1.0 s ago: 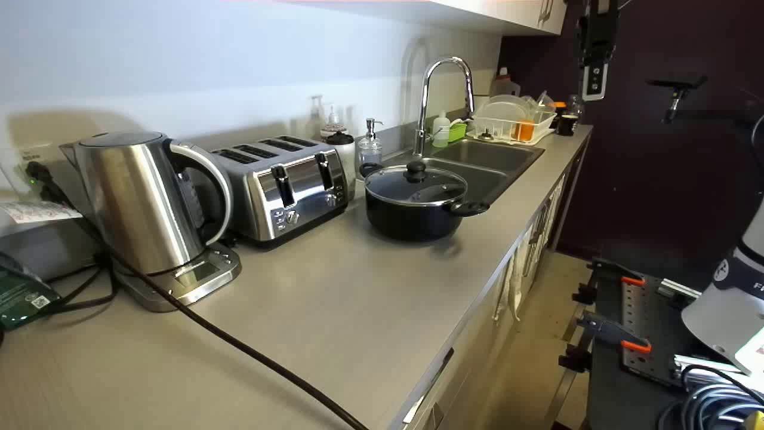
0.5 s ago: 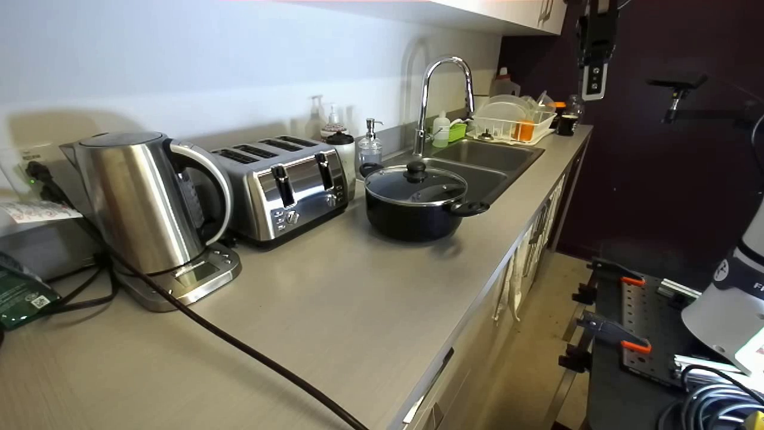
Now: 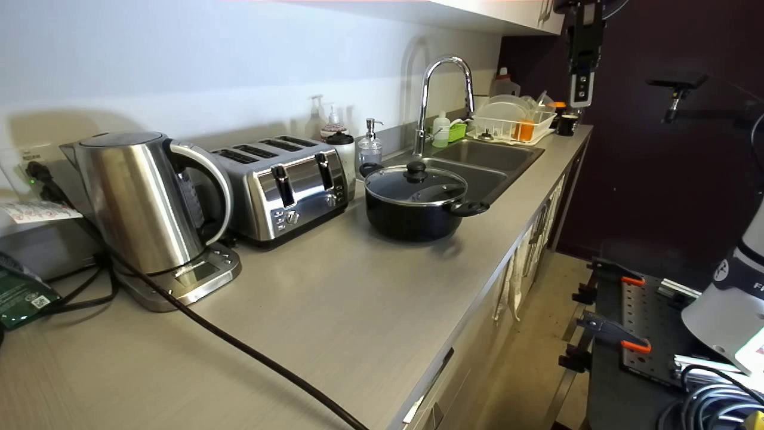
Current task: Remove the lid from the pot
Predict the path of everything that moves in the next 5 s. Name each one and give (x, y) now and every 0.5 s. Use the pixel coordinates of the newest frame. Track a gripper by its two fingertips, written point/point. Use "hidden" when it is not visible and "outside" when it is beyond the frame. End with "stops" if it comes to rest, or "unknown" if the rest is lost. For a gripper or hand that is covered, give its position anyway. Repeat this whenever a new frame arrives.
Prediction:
glass pot lid with black knob: (415, 184) (415, 184) (415, 184) (415, 184) (415, 184) (415, 184) (415, 184) (413, 182) (412, 178) (410, 166) (402, 209)
gripper: (574, 104)/(574, 109) (516, 124)/(504, 134) (470, 136)/(451, 146) (453, 144)/(431, 153) (442, 149)/(419, 159) (434, 160)/(411, 171) (426, 164)/(406, 175) (418, 166)/(406, 172) (416, 157)/(403, 163) (416, 142)/(404, 148) (402, 177)/(395, 189)

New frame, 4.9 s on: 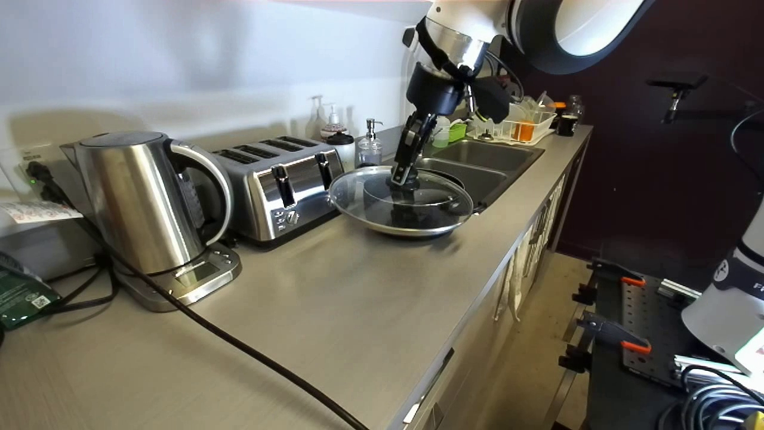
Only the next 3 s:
glass pot lid with black knob: (401, 201) (409, 266) (401, 287) (382, 291) (372, 291) stops
gripper: (403, 170)/(395, 180) (403, 229)/(401, 247) (398, 255)/(396, 273) (379, 261)/(376, 279) (371, 259)/(366, 277) (373, 257)/(366, 282) (370, 251)/(360, 284)

